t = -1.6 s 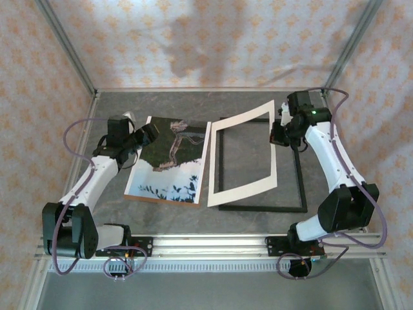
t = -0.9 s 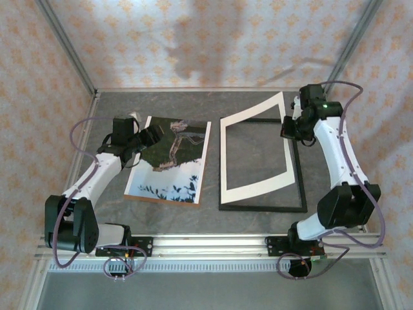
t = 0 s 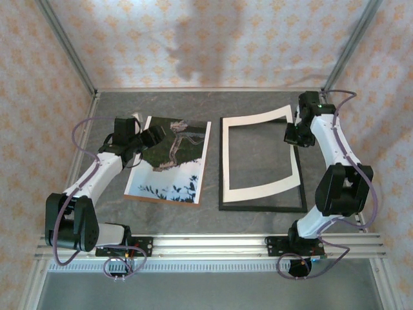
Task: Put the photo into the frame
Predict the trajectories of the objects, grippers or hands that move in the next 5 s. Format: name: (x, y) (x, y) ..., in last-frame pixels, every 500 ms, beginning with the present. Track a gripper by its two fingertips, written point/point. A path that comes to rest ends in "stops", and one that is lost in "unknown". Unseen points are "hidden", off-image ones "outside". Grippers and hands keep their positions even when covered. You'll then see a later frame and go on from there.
robot's left gripper: (149, 139)/(162, 132) (149, 139)/(162, 133) (150, 139)/(163, 133) (150, 138)/(163, 131) (151, 138)/(164, 132) (152, 139)/(164, 132) (152, 139)/(165, 133) (152, 139)/(165, 133) (152, 139)/(165, 133) (133, 147)/(149, 138) (134, 142)/(149, 135)
robot's right gripper: (292, 143)/(292, 143) (295, 144)/(295, 144) (296, 145)/(296, 145) (293, 151)/(293, 151) (293, 151)/(293, 151) (289, 150)/(293, 151) (286, 153)/(294, 155) (287, 154)/(299, 156) (277, 148)/(294, 152) (201, 144)/(221, 142) (189, 147)/(205, 147)

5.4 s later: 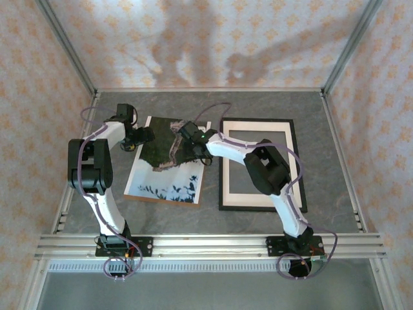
landscape photo print: (171, 158) (167, 158) (160, 161) (159, 161) (158, 161) (161, 154) (160, 152) (151, 160) stops
robot's left gripper: (135, 145)/(150, 139) (135, 148)/(150, 142) (123, 152)/(139, 143) (125, 154)/(141, 144) (126, 153)/(140, 143) (136, 150)/(148, 139) (141, 150)/(151, 136) (143, 153)/(153, 140) (122, 148)/(138, 135) (116, 149)/(134, 140) (119, 151)/(136, 144)
robot's right gripper: (189, 153)/(204, 153) (186, 152)/(199, 152) (180, 150)/(193, 150) (179, 150)/(192, 151) (177, 149)/(191, 151) (174, 148)/(188, 151) (173, 148)/(187, 151) (170, 146)/(184, 150) (172, 147)/(186, 150) (179, 150)/(193, 151) (178, 150)/(191, 152)

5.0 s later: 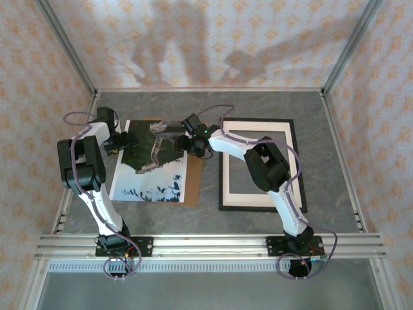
landscape photo print: (152, 160) (157, 160) (161, 159) (164, 157) (172, 153) (184, 130) (186, 136) (189, 139) (196, 138) (238, 112) (242, 110)
robot's left gripper: (119, 151)/(136, 144) (126, 150)/(140, 143) (133, 152)/(146, 143) (139, 148)/(147, 142) (152, 142)/(156, 137) (161, 124)/(161, 119) (163, 128)/(164, 123) (164, 132)/(168, 126) (162, 141)/(170, 131) (162, 127)/(179, 122) (213, 130)/(233, 137)
robot's right gripper: (178, 150)/(191, 152) (177, 149)/(190, 152) (177, 147)/(191, 152) (177, 146)/(190, 151) (189, 140)/(206, 144) (208, 127)/(225, 136) (204, 123)/(211, 129) (211, 123)/(212, 124) (224, 123)/(224, 123) (248, 91)/(248, 91) (243, 96)/(243, 96)

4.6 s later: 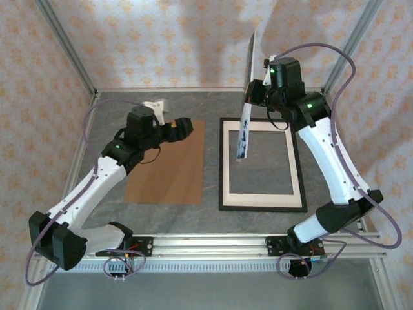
landscape photo print: (247, 107) (241, 111) (235, 115) (233, 116) (231, 117) (223, 121) (214, 127) (210, 139) (207, 151) (208, 153) (226, 156)
robot's left gripper: (173, 125)/(190, 122) (219, 131)/(239, 140) (227, 128)/(242, 134) (229, 130)/(235, 132) (231, 131)/(232, 131) (218, 130)/(218, 130) (184, 144)/(184, 144) (174, 164)/(174, 164) (174, 164)/(174, 164) (174, 165)/(174, 165) (166, 169)/(179, 165)
robot's right gripper: (250, 89)/(250, 89) (242, 96)/(242, 96) (239, 96)/(239, 96) (237, 97)/(237, 97) (236, 98)/(236, 98) (232, 90)/(248, 97) (245, 110)/(264, 117) (230, 136)/(248, 142) (228, 144)/(242, 148) (234, 149)/(235, 150) (259, 148)/(259, 148)

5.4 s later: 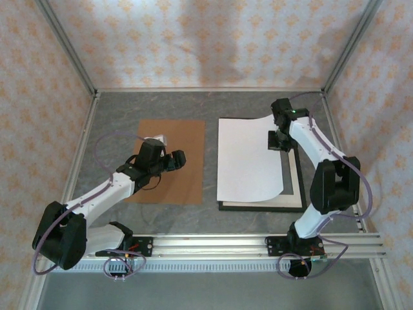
landscape photo print: (249, 159) (254, 160) (254, 161) (255, 161) (255, 161) (259, 162) stops
robot's left gripper: (166, 160)/(182, 156) (167, 161)/(183, 158) (167, 162)/(184, 158) (168, 162)/(184, 159) (168, 162)/(184, 159) (168, 162)/(185, 159) (165, 159)/(184, 156) (134, 147)/(152, 138) (130, 151)/(150, 145) (132, 156)/(150, 150) (133, 156)/(148, 149)
robot's right gripper: (279, 149)/(279, 149) (284, 149)/(284, 149) (285, 150)/(285, 150) (285, 153)/(285, 153) (282, 153)/(287, 154) (279, 156)/(293, 157) (280, 148)/(299, 151) (200, 145)/(219, 145) (193, 152)/(210, 155) (192, 151)/(207, 155) (193, 151)/(205, 155)

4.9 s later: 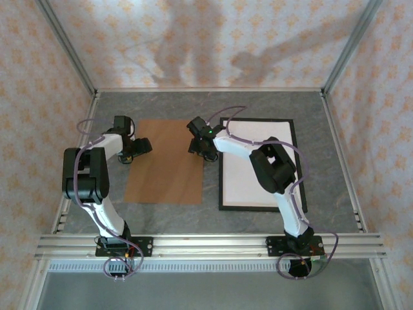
brown backing board: (168, 160) (168, 160) (168, 160) (159, 161) (159, 161) (159, 161) (165, 161) (169, 161) (172, 162) (174, 162) (174, 156)
robot's left gripper: (133, 156)/(148, 150) (134, 155)/(147, 149) (135, 155)/(146, 147) (150, 149)/(158, 141) (119, 151)/(135, 141) (121, 159)/(137, 149) (128, 160)/(142, 152) (134, 160)/(148, 152) (140, 162)/(152, 154) (139, 161)/(150, 151) (138, 149)/(147, 138)

